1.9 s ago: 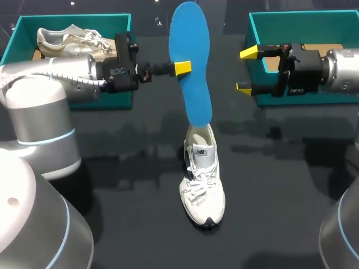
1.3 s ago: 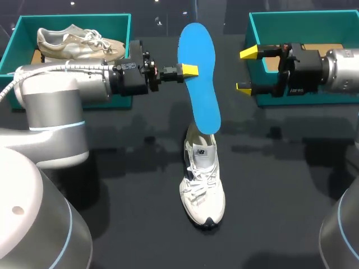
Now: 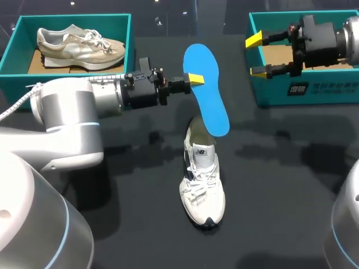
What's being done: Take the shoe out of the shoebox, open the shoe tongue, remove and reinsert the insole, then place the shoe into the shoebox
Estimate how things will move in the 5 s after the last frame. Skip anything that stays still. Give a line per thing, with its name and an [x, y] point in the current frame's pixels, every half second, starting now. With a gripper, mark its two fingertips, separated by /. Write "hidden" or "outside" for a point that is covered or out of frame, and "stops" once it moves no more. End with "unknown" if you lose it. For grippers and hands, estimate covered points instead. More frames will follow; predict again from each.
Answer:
robot's right gripper: [245, 47]/[249, 71] [227, 40]/[245, 61] [201, 43]/[231, 57] [183, 49]/[220, 58] [179, 55]/[219, 56] [176, 54]/[216, 54] [181, 51]/[221, 54] [203, 47]/[239, 59] [219, 54]/[248, 72] [226, 62]/[246, 85] [229, 66]/[238, 92]

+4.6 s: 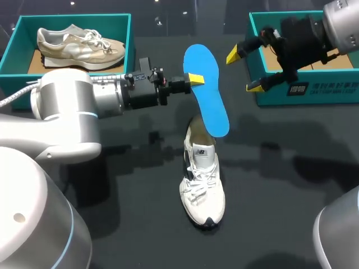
blue and black insole: [206, 89] [204, 86] [199, 78] [193, 68] [187, 58] [185, 59] [187, 70] [189, 73] [197, 73] [202, 72] [208, 73]
robot's left gripper: [203, 82]/[203, 80] [204, 80]/[204, 79] [191, 72]/[191, 71] [185, 66]/[185, 67] [185, 66]/[185, 67] [180, 68]/[180, 70] [181, 74]/[181, 76] [183, 74]/[183, 76] [191, 72]/[191, 74] [198, 71]/[198, 73] [204, 72]/[204, 74]
robot's right gripper: [226, 64]/[244, 88] [230, 66]/[237, 93] [231, 67]/[236, 94] [233, 66]/[236, 93] [232, 65]/[236, 92] [232, 65]/[236, 92] [232, 65]/[236, 92] [232, 65]/[235, 92] [224, 69]/[228, 95] [215, 73]/[218, 92] [208, 76]/[210, 89]

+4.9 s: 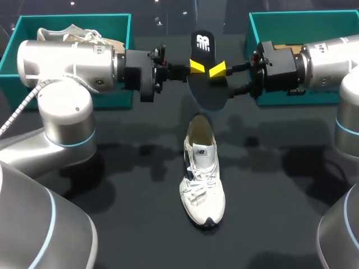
blue and black insole: [207, 73] [210, 73] [211, 72] [215, 70] [219, 69] [218, 65] [217, 62] [213, 66] [210, 73] [202, 78] [201, 80]
robot's left gripper: [203, 72]/[203, 73] [207, 72]/[206, 74] [208, 73]/[207, 74] [193, 67]/[188, 86] [175, 66]/[166, 98] [165, 71]/[158, 104] [159, 81]/[153, 113] [168, 105]/[162, 131] [173, 111]/[169, 135] [175, 121]/[172, 146] [176, 122]/[173, 147]
robot's right gripper: [209, 76]/[211, 91] [205, 78]/[206, 87] [205, 83]/[205, 84] [210, 80]/[210, 81] [212, 79]/[213, 80] [216, 64]/[217, 66] [215, 67]/[215, 69] [208, 79]/[208, 79] [207, 84]/[207, 84] [197, 94]/[197, 94] [195, 96]/[195, 96]

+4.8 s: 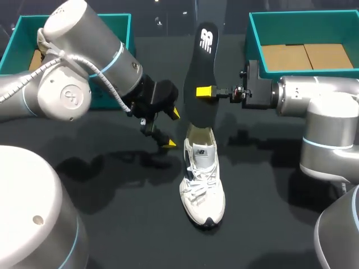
blue and black insole: [201, 78] [200, 82] [201, 85] [201, 86] [201, 86] [202, 87] [202, 90] [201, 94] [200, 97] [200, 104] [201, 115]
robot's left gripper: [176, 121]/[173, 146] [179, 123]/[176, 147] [182, 125]/[177, 148] stops
robot's right gripper: [196, 93]/[196, 94] [193, 98]/[193, 99] [194, 100]/[194, 100] [195, 101]/[195, 101] [193, 103]/[192, 103] [194, 104]/[194, 104] [195, 109]/[195, 108] [195, 113]/[195, 112] [194, 113]/[194, 112] [195, 120]/[195, 119] [196, 133]/[196, 132]

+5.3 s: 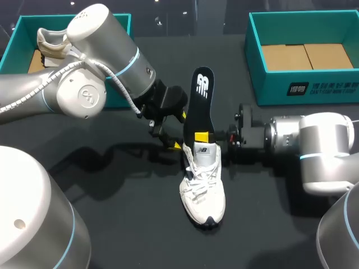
blue and black insole: [200, 122] [202, 127] [199, 124] [200, 124] [201, 128] [202, 132] [203, 141] [202, 142] [202, 144] [203, 150] [203, 154]
robot's right gripper: [195, 138]/[195, 138] [196, 144]/[196, 144] [194, 141]/[194, 139] [194, 138]/[194, 135] [192, 129]/[192, 127] [195, 130]/[195, 130] [197, 145]/[197, 145] [194, 142]/[194, 140] [194, 130]/[194, 128] [196, 133]/[196, 133] [196, 142]/[196, 142]

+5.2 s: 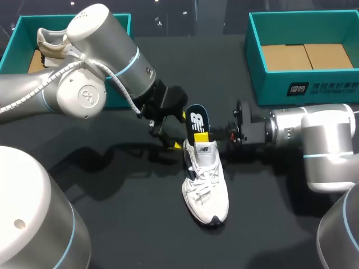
blue and black insole: [203, 155] [204, 158] [206, 164] [207, 167] [206, 168] [208, 173] stops
robot's left gripper: [184, 125]/[178, 148] [184, 125]/[178, 148] [184, 125]/[178, 148] [184, 125]/[178, 148] [184, 125]/[178, 148] [184, 125]/[178, 148] [184, 125]/[178, 148] [184, 125]/[178, 148] [184, 124]/[178, 148] [172, 119]/[162, 142] [155, 111]/[141, 134]
robot's right gripper: [194, 139]/[194, 136] [191, 126]/[191, 125] [197, 137]/[197, 137] [193, 139]/[194, 138] [193, 131]/[193, 131] [195, 141]/[195, 141] [191, 135]/[193, 131] [192, 138]/[193, 138] [192, 136]/[194, 133] [200, 130]/[202, 127] [219, 125]/[222, 124]

